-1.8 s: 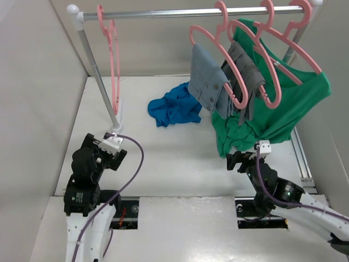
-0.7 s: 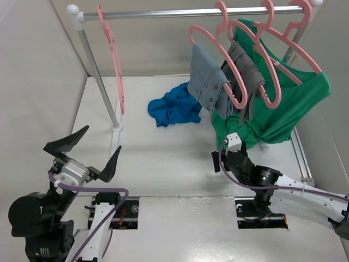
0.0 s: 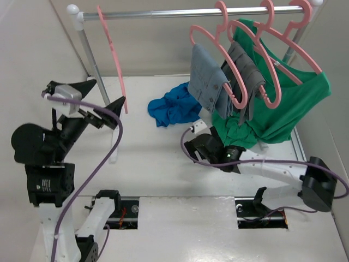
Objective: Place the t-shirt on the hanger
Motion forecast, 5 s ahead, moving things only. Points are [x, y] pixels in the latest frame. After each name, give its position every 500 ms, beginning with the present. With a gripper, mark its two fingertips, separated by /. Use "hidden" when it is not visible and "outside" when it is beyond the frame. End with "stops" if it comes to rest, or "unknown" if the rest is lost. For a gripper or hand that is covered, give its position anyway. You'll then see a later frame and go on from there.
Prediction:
robot's left gripper: [97, 78]/[124, 94] [103, 53]/[129, 66] [90, 59]/[112, 68] [86, 61]/[115, 74] [89, 62]/[119, 76] [89, 64]/[120, 78] [89, 64]/[119, 78] [87, 65]/[118, 77] [87, 64]/[115, 72] [96, 69]/[100, 70] [102, 70]/[104, 71]
robot's right gripper: [193, 150]/[210, 140] [184, 147]/[200, 137] [181, 146]/[196, 135] [176, 142]/[191, 129] [158, 112]/[177, 98] [148, 101]/[166, 85] [142, 117]/[158, 96] [134, 108]/[151, 86] [128, 108]/[144, 85] [132, 111]/[148, 89] [140, 112]/[157, 90]

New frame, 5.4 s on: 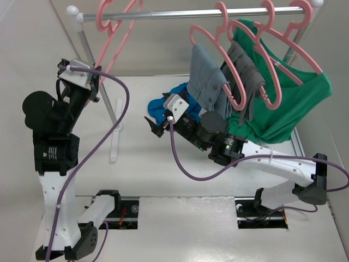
pink plastic hanger: [112, 47] [119, 81] [120, 111] [118, 111] [117, 109] [115, 108] [115, 108] [144, 123] [154, 135] [157, 144] [161, 148]
blue t-shirt: [176, 107] [176, 107] [176, 107] [168, 118] [147, 148] [133, 168] [135, 166] [153, 162] [164, 160] [172, 160] [177, 161]
robot's left gripper: [98, 64]/[100, 65] [109, 113]/[110, 114] [108, 131]/[109, 132] [106, 129]/[107, 129] [106, 125]/[107, 126] [104, 125]/[105, 125] [103, 125]/[104, 125] [126, 133]/[127, 134] [139, 143]/[140, 145] [141, 142]/[142, 143] [145, 148]/[145, 149]
robot's right gripper: [145, 116]/[161, 94] [152, 124]/[168, 106] [160, 128]/[172, 117] [169, 117]/[169, 117] [134, 182]/[135, 165] [137, 151]/[142, 137] [147, 143]/[147, 143] [178, 136]/[178, 136] [200, 145]/[200, 145] stops

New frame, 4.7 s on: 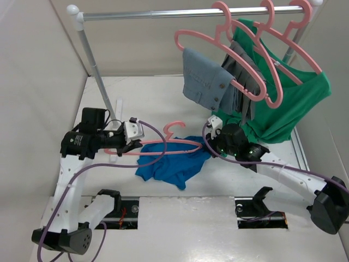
pink plastic hanger: [157, 145] [165, 150] [170, 149] [172, 145] [174, 146] [177, 148] stops
blue t-shirt: [174, 161] [178, 161] [184, 161] [185, 161] [192, 160] stops
robot's left gripper: [143, 144]/[143, 145] [147, 149]/[148, 151] [150, 150]/[150, 151] [154, 146]/[154, 147] [155, 147]/[155, 148] [154, 150]/[155, 151] stops
robot's right gripper: [203, 147]/[203, 147] [197, 145]/[197, 145] [193, 144]/[193, 144] [179, 155]/[183, 140] [190, 148]/[196, 128] [206, 146]/[211, 133] [211, 156]/[216, 137] [207, 159]/[214, 139] [211, 163]/[222, 146] [216, 146]/[216, 146] [186, 148]/[186, 148]

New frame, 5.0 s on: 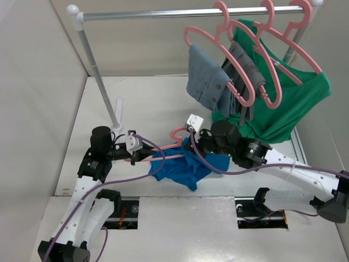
pink plastic hanger: [178, 149] [180, 148] [183, 151] [185, 153] [190, 150] [199, 143] [191, 130] [186, 123] stops
blue t-shirt: [190, 162] [192, 160] [195, 162] [196, 162] [197, 163] [201, 163] [198, 157] [195, 153] stops
robot's left gripper: [156, 150]/[157, 151] [160, 149]/[160, 150] [161, 151]/[161, 152] [161, 152]/[161, 154] [161, 150]/[161, 151] [141, 117]/[155, 134] [155, 130]/[165, 143] [165, 139]/[175, 149] [165, 142]/[170, 146] [169, 140]/[176, 149] [170, 137]/[172, 139]
robot's right gripper: [184, 147]/[184, 147] [183, 144]/[185, 138] [194, 148]/[201, 130] [190, 156]/[194, 137] [188, 150]/[188, 147] [202, 143]/[203, 141] [195, 125]/[197, 122] [188, 122]/[190, 120] [189, 121]/[191, 119] stops

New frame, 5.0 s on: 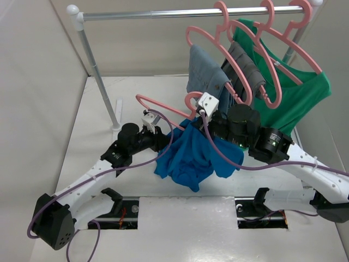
pink plastic hanger: [189, 123] [199, 136] [196, 144] [184, 141] [170, 142] [166, 145] [164, 147] [163, 144] [165, 148] [168, 147] [183, 146]
blue t-shirt: [196, 153] [197, 157] [191, 156] [190, 157] [178, 156] [175, 158] [173, 160] [172, 159] [174, 161] [177, 160] [186, 159]
robot's left gripper: [170, 137]/[171, 138] [155, 127]/[156, 128] [147, 117]/[148, 118] [162, 125]/[163, 126] [163, 125]/[169, 138] [166, 121]/[170, 135] [167, 127]/[167, 129] [165, 125]/[165, 127] [167, 131]/[167, 133] [166, 128]/[167, 130] [144, 117]/[150, 141]
robot's right gripper: [191, 122]/[193, 120] [203, 136]/[205, 134] [201, 146]/[202, 144] [189, 142]/[190, 140] [176, 141]/[177, 139] [169, 145]/[170, 143] [176, 150]/[177, 145] [195, 154]/[202, 138] [178, 146]/[184, 123] [171, 145]/[171, 145] [190, 144]/[190, 143]

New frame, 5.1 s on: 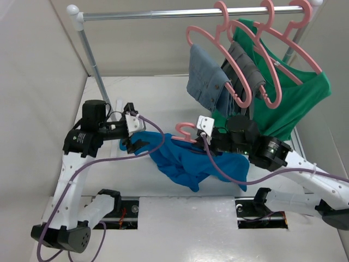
pink plastic hanger: [185, 146] [197, 150] [198, 146] [185, 143] [172, 142] [166, 142] [157, 154] [155, 155] [155, 156] [155, 156] [162, 137]
blue t-shirt: [187, 159] [194, 161] [194, 160] [186, 158] [177, 158] [175, 158] [168, 165] [166, 166] [166, 166] [166, 166] [163, 158]
robot's left gripper: [144, 118]/[150, 143] [135, 136]/[135, 137] [130, 125]/[136, 146] [134, 113]/[141, 141] [146, 132]/[147, 148] [144, 133]/[146, 140] [144, 135]/[145, 138] [141, 143]/[142, 145] [126, 136]/[129, 138] [125, 137]/[127, 139] [133, 136]/[141, 153]
robot's right gripper: [191, 144]/[191, 143] [203, 149]/[203, 148] [205, 145]/[205, 144] [187, 143]/[188, 142] [174, 140]/[175, 139] [171, 140]/[174, 123] [170, 129]/[179, 105] [165, 150]/[170, 130] [158, 158]/[162, 146] [158, 154]/[159, 152] [166, 137]/[168, 133]

